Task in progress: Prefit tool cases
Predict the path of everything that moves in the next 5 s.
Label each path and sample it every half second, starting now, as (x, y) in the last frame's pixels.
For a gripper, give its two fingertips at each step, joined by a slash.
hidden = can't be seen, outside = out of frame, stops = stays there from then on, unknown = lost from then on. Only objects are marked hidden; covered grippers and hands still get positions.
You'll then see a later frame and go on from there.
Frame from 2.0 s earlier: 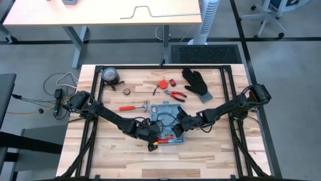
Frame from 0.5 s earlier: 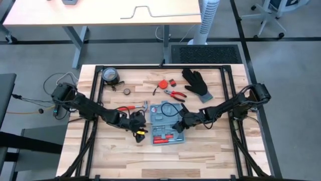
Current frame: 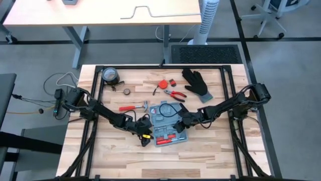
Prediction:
blue-gray plastic tool case: (168, 124) (167, 123) (166, 123) (163, 121) (158, 114) (156, 111) stops
red-handled hammer: (133, 107) (133, 107) (133, 107) (131, 106) (126, 102) stops
red-handled screwdriver: (170, 141) (171, 138) (170, 138) (169, 136) (168, 127) (168, 123) stops
clear thin tester screwdriver: (167, 126) (167, 125) (166, 125) (165, 125) (163, 125) (162, 127) (169, 138) (171, 140) (171, 140) hidden hidden
right gripper: (173, 127)/(175, 124) (172, 124)/(174, 121) (170, 124)/(172, 121) (168, 125)/(170, 122) (166, 126)/(168, 123) (167, 131)/(169, 128) (170, 136)/(173, 133) (175, 126)/(179, 122) (174, 136)/(178, 131) (170, 140)/(174, 136) (177, 136)/(180, 134)

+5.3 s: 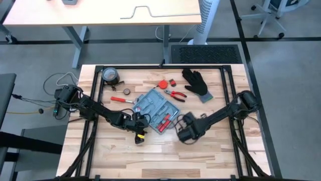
blue-gray plastic tool case: (156, 111) (156, 111) (156, 111) (156, 111) (156, 111) (156, 111) (157, 113) (160, 115) (162, 116) stops
red-handled screwdriver: (168, 122) (168, 122) (168, 122) (168, 122) (168, 122) (168, 122) (164, 127) (161, 131) (161, 132) stops
clear thin tester screwdriver: hidden hidden (197, 121) hidden hidden (198, 107) stops
red and black pliers: (176, 95) (176, 95) (176, 95) (176, 95) (176, 95) (176, 95) (176, 95) (179, 95) (183, 95) stops
left gripper: (147, 133)/(147, 129) (146, 134)/(147, 129) (146, 134)/(147, 129) (147, 133)/(147, 129) (147, 132)/(147, 128) (148, 128)/(148, 124) (147, 125)/(147, 121) (146, 125)/(147, 121) (146, 126)/(147, 122) (146, 130)/(147, 125) (145, 131)/(146, 127)
right gripper: (183, 134)/(185, 132) (188, 117)/(190, 115) (191, 119)/(193, 117) (192, 117)/(194, 115) (188, 104)/(190, 101) (177, 109)/(179, 105) (170, 121)/(173, 118) (170, 130)/(172, 126) (172, 134)/(174, 130) (173, 135)/(175, 131) (171, 138)/(173, 133)

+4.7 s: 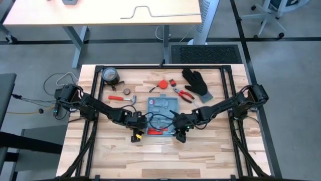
blue-gray plastic tool case: (162, 117) (163, 118) (164, 122) (166, 125) (168, 127) (169, 128) (167, 127) (166, 125) (165, 123) (164, 122) (163, 120)
red-handled screwdriver: (161, 133) (160, 134) (158, 139) (158, 140) (158, 141) (157, 141) (157, 140) (156, 138) (155, 137) (154, 136) (153, 134)
left gripper: (145, 132)/(146, 128) (145, 131)/(146, 126) (145, 129)/(147, 125) (146, 128)/(147, 124) (144, 128)/(144, 124) (147, 140)/(146, 135) (153, 149)/(152, 144) (157, 151)/(156, 146) (159, 150)/(158, 145) (160, 147)/(159, 143) (160, 146)/(160, 141)
right gripper: (173, 135)/(175, 131) (170, 139)/(172, 134) (169, 141)/(171, 136) (166, 139)/(169, 135) (167, 142)/(169, 137) (171, 149)/(173, 143) (171, 149)/(173, 144) (169, 145)/(172, 140) (168, 144)/(170, 139) (166, 143)/(169, 138) (164, 142)/(166, 137)

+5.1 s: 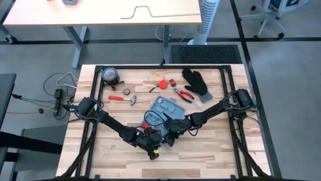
blue-gray plastic tool case: (162, 120) (160, 119) (159, 119) (159, 119) (156, 119) (156, 118) (158, 117) (159, 117) (160, 117) (162, 116) (162, 117)
red-handled screwdriver: (153, 134) (151, 133) (151, 133) (152, 134) hidden (171, 116) (171, 117) (171, 117) (171, 115) (173, 114) (175, 113)
left gripper: (160, 145)/(160, 141) (161, 146)/(160, 141) (162, 146)/(161, 142) (164, 147)/(162, 142) (161, 146)/(160, 142) (158, 142)/(156, 138) (154, 133)/(153, 128) (148, 125)/(148, 120) (147, 124)/(147, 120) (148, 129)/(149, 125) (150, 130)/(151, 126)
right gripper: (163, 141)/(166, 136) (162, 140)/(165, 135) (161, 140)/(164, 135) (161, 140)/(164, 135) (161, 139)/(164, 134) (162, 139)/(165, 135) (175, 119)/(177, 115) (169, 117)/(172, 112) (167, 120)/(169, 113) (171, 119)/(172, 112) (174, 117)/(173, 111)

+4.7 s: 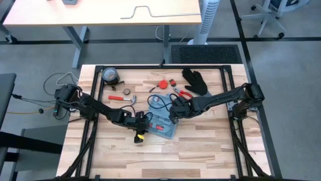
red-handled screwdriver: (175, 113) (175, 113) (175, 113) (175, 112) (177, 108) (175, 111) (175, 107) (172, 96) (170, 94) (169, 97) (169, 97)
left gripper: (149, 131)/(150, 127) (150, 130)/(151, 126) (151, 129)/(152, 125) (150, 130)/(151, 127) (150, 130)/(151, 127) (150, 130)/(151, 127) (150, 131)/(151, 127) (150, 131)/(151, 128) (150, 132)/(151, 128) (150, 128)/(150, 124) (149, 121)/(148, 117)
right gripper: (174, 118)/(174, 111) (174, 116)/(172, 110) (174, 114)/(171, 110) (174, 116)/(170, 113) (175, 113)/(171, 111) (173, 115)/(169, 112) (171, 108)/(170, 105) (167, 95)/(170, 91) (166, 94)/(169, 88) (168, 108)/(171, 102) (172, 126)/(174, 120)

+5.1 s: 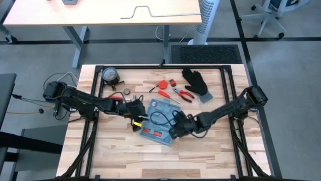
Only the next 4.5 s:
left gripper: (148, 120)/(147, 115) (141, 124)/(141, 120) (141, 130)/(141, 126) (142, 132)/(142, 128) (139, 134)/(139, 130) (142, 132)/(142, 128) (145, 130)/(146, 126) stops
right gripper: (173, 130)/(175, 124) (176, 134)/(178, 128) (175, 128)/(177, 123) (175, 126)/(177, 121) (176, 129)/(181, 123) (169, 132)/(172, 126) (161, 135)/(162, 129) (160, 134)/(161, 129) stops

